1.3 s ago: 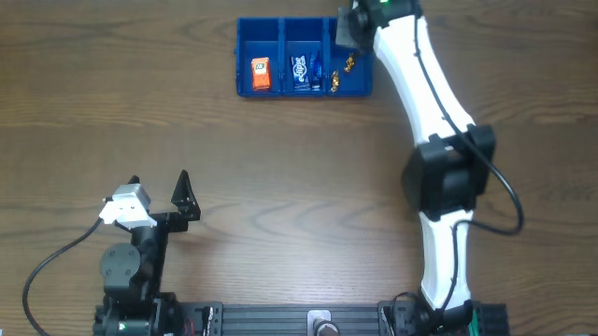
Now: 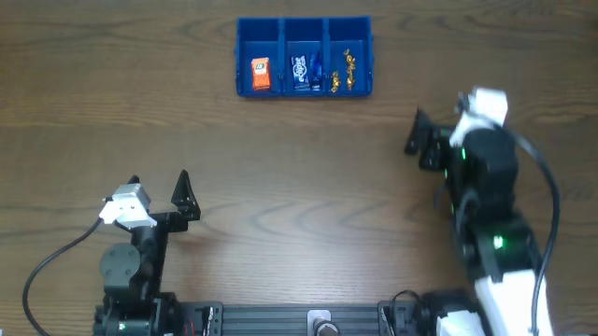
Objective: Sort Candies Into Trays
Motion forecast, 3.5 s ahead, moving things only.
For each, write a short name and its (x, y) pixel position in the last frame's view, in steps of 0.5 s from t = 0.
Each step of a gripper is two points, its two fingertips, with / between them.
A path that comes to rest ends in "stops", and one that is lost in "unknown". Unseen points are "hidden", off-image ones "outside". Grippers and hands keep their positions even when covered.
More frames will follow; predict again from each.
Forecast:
right gripper: (419, 108)/(465, 99) (420, 158)/(476, 163) (421, 164)/(476, 171) stops

